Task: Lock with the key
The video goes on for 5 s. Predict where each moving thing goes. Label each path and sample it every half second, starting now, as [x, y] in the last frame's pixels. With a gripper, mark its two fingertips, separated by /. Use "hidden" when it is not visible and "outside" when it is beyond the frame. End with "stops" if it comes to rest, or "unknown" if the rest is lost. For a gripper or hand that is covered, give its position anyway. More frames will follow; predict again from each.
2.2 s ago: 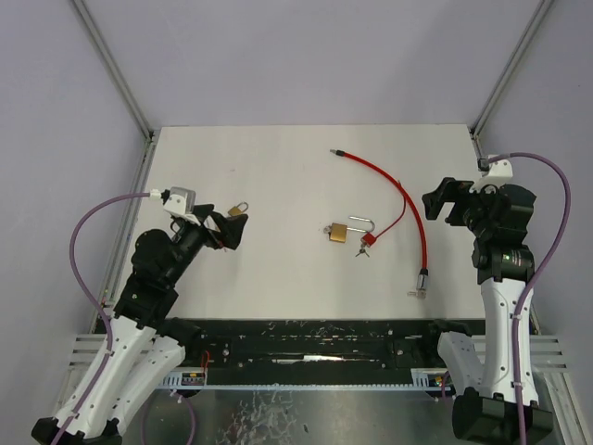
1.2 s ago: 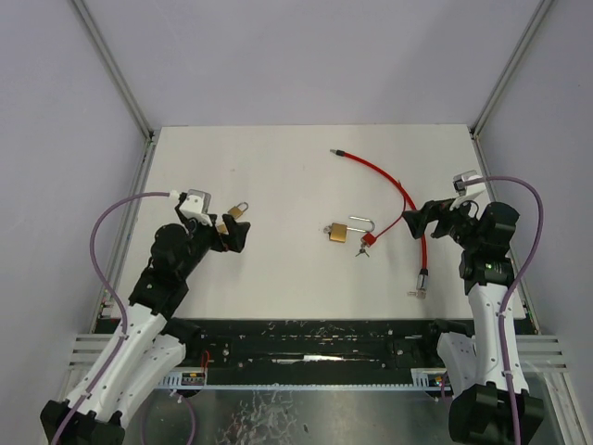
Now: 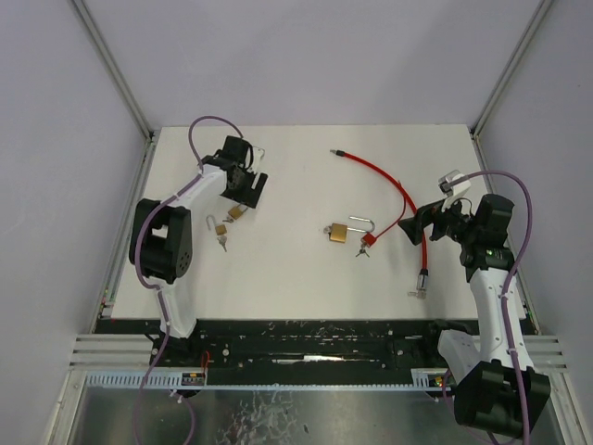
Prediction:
small brass padlock: [238, 210] [238, 210] [238, 210] [238, 212] [258, 220] [293, 231] [327, 242] stops
robot's left gripper: [228, 196]/[251, 204] [216, 201]/[236, 209] [225, 207]/[242, 215] [233, 210]/[245, 217] [239, 208]/[247, 213] [296, 227]/[302, 235] [324, 240]/[328, 251] stops
robot's right gripper: [400, 221]/[424, 206] [400, 221]/[425, 206] [400, 220]/[425, 206] [400, 220]/[425, 206] [399, 221]/[423, 206] [376, 246]/[389, 218] [353, 255]/[355, 225] [348, 249]/[352, 230] [341, 246]/[345, 235] [339, 245]/[342, 240] [338, 246]/[339, 244]

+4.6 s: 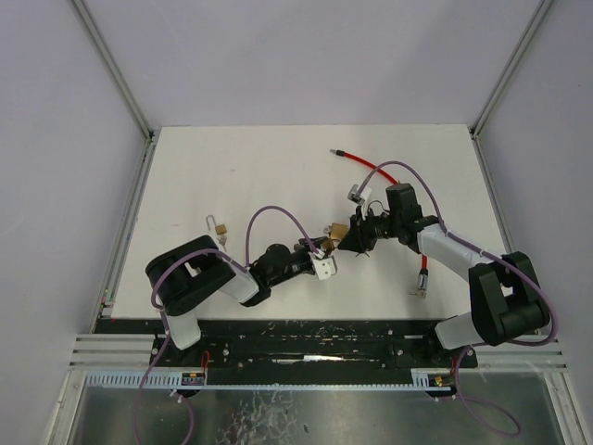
small brass padlock: [330, 245] [331, 246] [330, 247] [336, 251] [341, 256] [342, 262] [343, 262] [345, 264] [349, 279] stops
small silver key: hidden hidden [318, 249] [325, 254] [329, 260] [328, 273] hidden hidden hidden hidden hidden
robot's left gripper: [327, 238]/[330, 249] [328, 240]/[331, 251] [324, 236]/[330, 253] [312, 228]/[322, 253] [331, 247]/[333, 271] [340, 250]/[342, 264] [341, 254]/[342, 264] [343, 263]/[343, 266] [349, 278]/[349, 282] stops
robot's right gripper: [338, 246]/[341, 242] [338, 246]/[339, 244] [338, 245]/[338, 245] [344, 249]/[344, 249] [349, 256]/[349, 256] [349, 261]/[349, 261] [349, 260]/[349, 260] [351, 263]/[351, 263] [356, 276]/[356, 276] stops

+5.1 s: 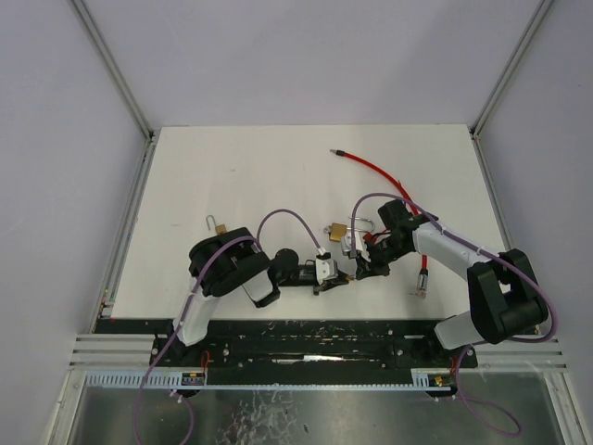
small brass padlock: [349, 277] [353, 273] [359, 269] [361, 267] [363, 266] [364, 264] [354, 267] [351, 266] stops
robot's left gripper: [348, 275]/[349, 279] [352, 272]/[352, 275] [358, 267]/[359, 271] [363, 264]/[363, 268] [363, 264]/[364, 267] [363, 263]/[364, 267] [354, 265]/[355, 269] [352, 266]/[353, 269] [354, 270]/[354, 273] [352, 270]/[353, 273] [347, 269]/[348, 272]
robot's right gripper: [356, 277]/[356, 277] [358, 273]/[358, 273] [365, 267]/[365, 267] [369, 264]/[369, 264] [370, 262]/[370, 262] [370, 263]/[370, 263] [354, 267]/[354, 267] [353, 263]/[353, 263] [354, 266]/[354, 266] [349, 267]/[349, 267] [343, 265]/[343, 265]

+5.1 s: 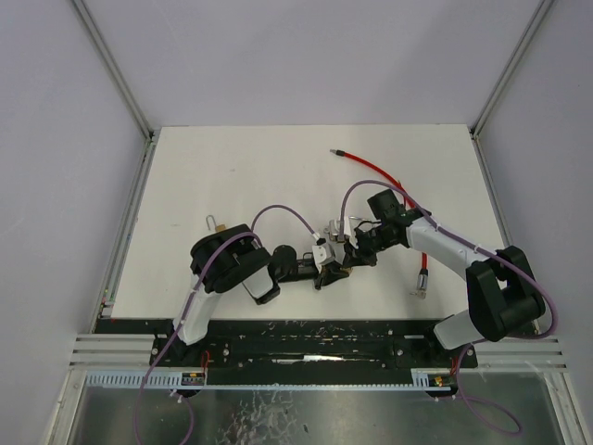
small brass padlock: [347, 270] [352, 272] [352, 272] [352, 272] [352, 272] [352, 271] [352, 269] [354, 261] [354, 256] [350, 257] [350, 260]
robot's left gripper: [347, 268]/[348, 271] [352, 271]/[353, 275] [352, 272]/[353, 275] [352, 272]/[353, 276] [352, 272]/[353, 275] [352, 271]/[353, 275] [351, 270]/[352, 273] [332, 267]/[339, 285] [317, 254]/[325, 266] [324, 266]/[335, 273] [330, 263]/[340, 268]
robot's right gripper: [344, 265]/[344, 265] [351, 267]/[351, 267] [359, 259]/[359, 251] [357, 268]/[356, 263] [356, 269]/[356, 269] [354, 269]/[354, 269] [354, 267]/[354, 267] [361, 259]/[361, 259] [360, 251]/[360, 251] stops

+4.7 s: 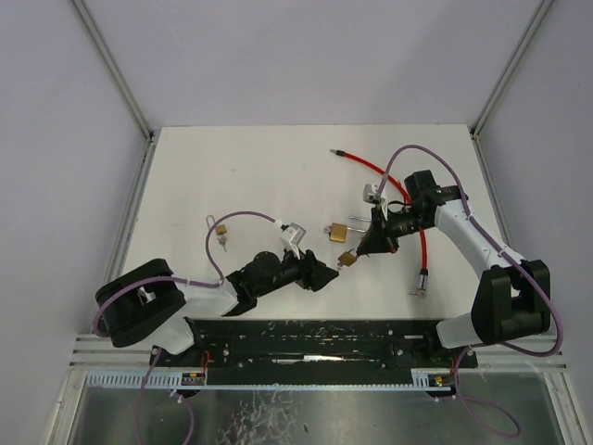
small brass padlock: [349, 258] [350, 262] [350, 262] [350, 263] [350, 263] [350, 263] [349, 258] [352, 254] [353, 251] [352, 235] [349, 207]
small silver key: [339, 267] [340, 273] [340, 272] [340, 272] [340, 272] [340, 270] [336, 267] [320, 265] [306, 242] [303, 209] [308, 167]
robot's left gripper: [327, 265]/[338, 272] [332, 263]/[340, 268] [339, 269]/[345, 275] [342, 267]/[347, 272] [341, 268]/[347, 274] [343, 270]/[344, 271] [334, 269]/[335, 270] [318, 270]/[319, 271] [303, 249]/[304, 249] [294, 209]/[295, 208] [306, 169]/[306, 168]
robot's right gripper: [357, 251]/[357, 251] [358, 255]/[358, 255] [358, 256]/[358, 256] [358, 256]/[358, 256] [358, 256]/[358, 256] [358, 256]/[358, 256] [359, 252]/[359, 252] [361, 249]/[361, 249] [361, 245]/[361, 245] [363, 241]/[363, 241] [359, 205]/[359, 205]

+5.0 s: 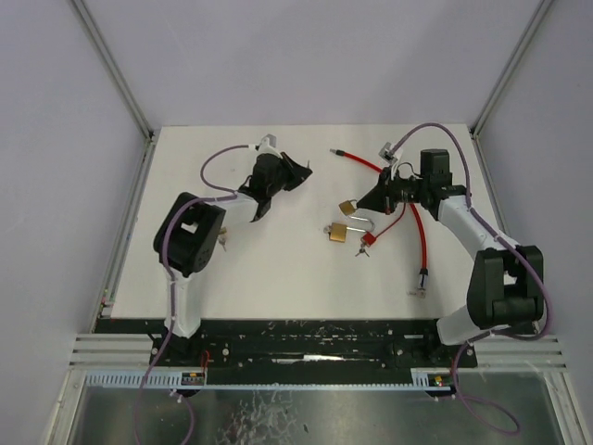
small brass padlock: [349, 207] [328, 180] [318, 180] [313, 187] stops
small silver key: [309, 166] [302, 170] [302, 175] stops
robot's left gripper: [306, 169]/[306, 168] [297, 173]/[297, 173] [297, 175]/[298, 174] [288, 178]/[296, 174] [274, 173]/[284, 173] [242, 203]/[262, 202] [224, 221]/[253, 213] [216, 225]/[245, 216] [211, 232]/[234, 223] [215, 231]/[229, 224] [215, 228]/[227, 222]
robot's right gripper: [359, 204]/[359, 204] [336, 169]/[336, 169] [319, 181]/[319, 181] [324, 172]/[333, 169] [347, 181]/[356, 170] [371, 235]/[381, 220] [377, 234]/[387, 215] [375, 239]/[385, 219] stops

